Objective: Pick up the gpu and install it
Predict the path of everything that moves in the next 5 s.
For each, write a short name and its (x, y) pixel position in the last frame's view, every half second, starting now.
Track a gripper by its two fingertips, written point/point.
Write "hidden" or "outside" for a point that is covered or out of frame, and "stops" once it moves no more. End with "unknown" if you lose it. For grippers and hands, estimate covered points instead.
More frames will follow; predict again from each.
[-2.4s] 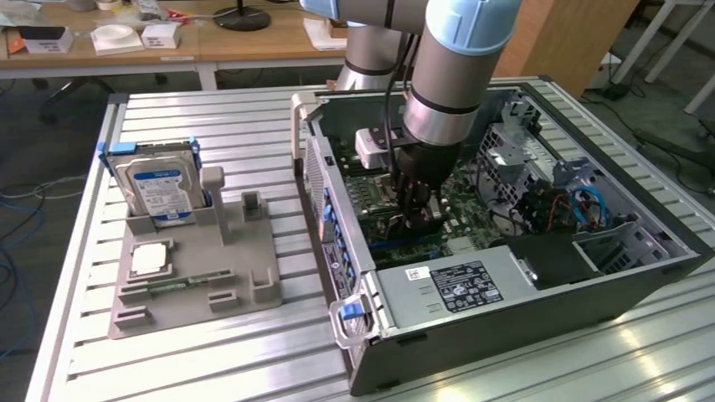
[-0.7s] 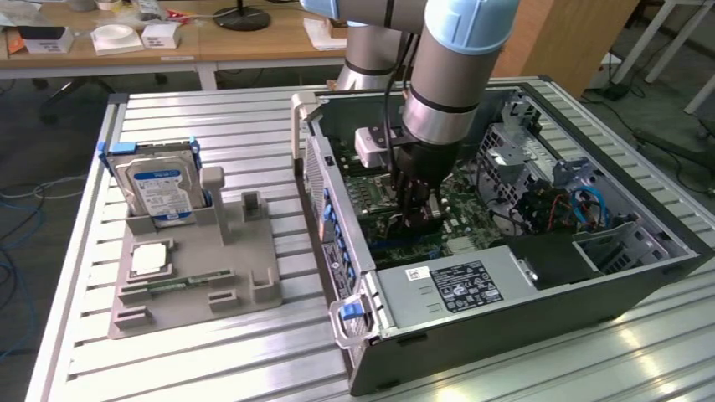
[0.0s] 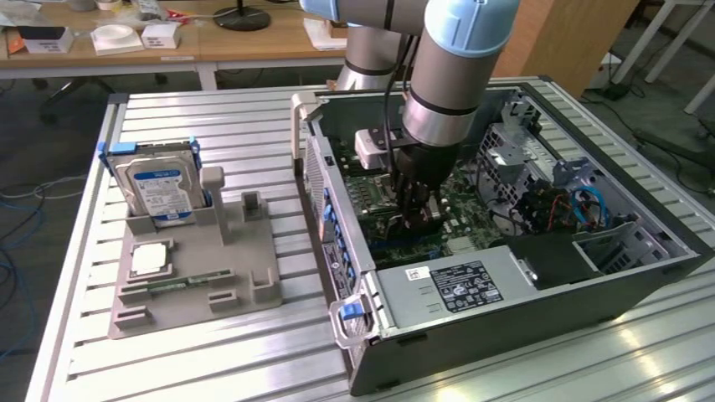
gripper: (400, 224)/(404, 233) (400, 225)/(404, 233) (400, 226)/(404, 234) (400, 226)/(404, 234) (399, 227)/(403, 235) (398, 228)/(402, 237) (398, 228)/(402, 237) (398, 228)/(402, 237) (396, 226)/(401, 238) (397, 216)/(404, 232) (398, 210)/(406, 225)

